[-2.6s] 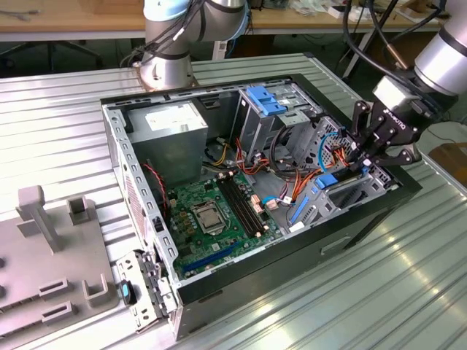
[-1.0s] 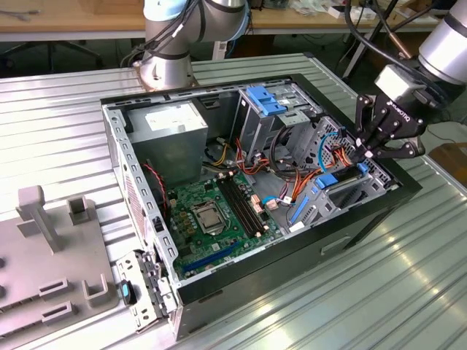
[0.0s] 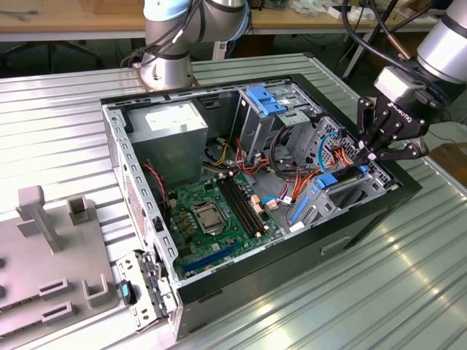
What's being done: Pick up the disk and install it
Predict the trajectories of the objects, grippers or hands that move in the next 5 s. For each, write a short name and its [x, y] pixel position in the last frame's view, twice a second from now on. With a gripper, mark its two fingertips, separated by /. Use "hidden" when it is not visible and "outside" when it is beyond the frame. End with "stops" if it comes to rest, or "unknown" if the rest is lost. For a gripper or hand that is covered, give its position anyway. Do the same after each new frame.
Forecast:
gripper: [361, 160]/[361, 160] [362, 154]/[362, 155] [361, 145]/[361, 145] [358, 137]/[359, 137] [358, 131]/[358, 131] [360, 128]/[361, 128] [356, 124]/[356, 124] [353, 122]/[354, 123] [349, 122]/[350, 123] stops

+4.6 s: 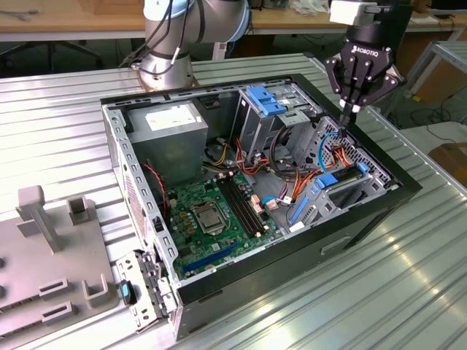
gripper: [349, 122]/[349, 122] [349, 122]/[349, 123] [345, 125]/[345, 125] [343, 123]/[344, 123] [344, 123]/[344, 123] [341, 122]/[348, 125] [338, 120]/[354, 127] [340, 122]/[356, 129] [337, 123]/[352, 129] stops

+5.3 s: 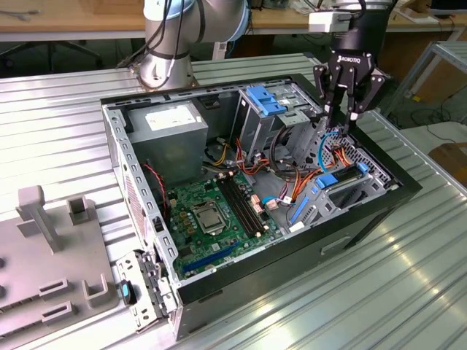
gripper: [335, 126]/[350, 131] [338, 128]/[354, 132] [343, 130]/[360, 133] [341, 131]/[357, 134] [342, 131]/[359, 133] [343, 132]/[358, 134] stops

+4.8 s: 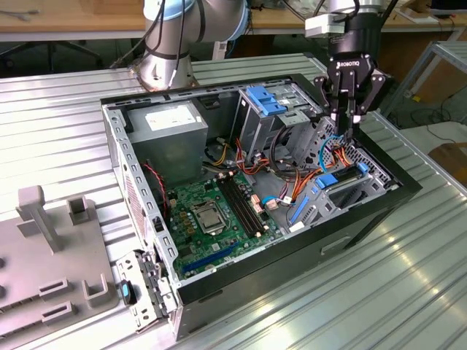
blue SATA cable: [328, 149] [327, 149] [326, 150] [327, 151] [327, 152] [328, 153] [328, 155] [326, 154] [323, 154] stops
gripper: [343, 134]/[355, 135] [347, 135]/[351, 135] [347, 135]/[351, 135] [347, 135]/[351, 135] [351, 139]/[354, 139] [351, 144]/[355, 144] [352, 148]/[356, 148] [353, 152]/[356, 153] [344, 150]/[347, 151] [336, 148]/[339, 149] [331, 146]/[334, 148]

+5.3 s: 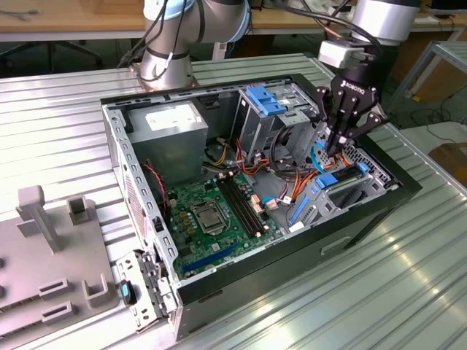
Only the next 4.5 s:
gripper: [334, 149]/[337, 151] [338, 153]/[341, 154] [340, 156]/[343, 158] [339, 156]/[342, 158] [341, 154]/[343, 156] [343, 157]/[346, 160] [346, 161]/[349, 164] stops

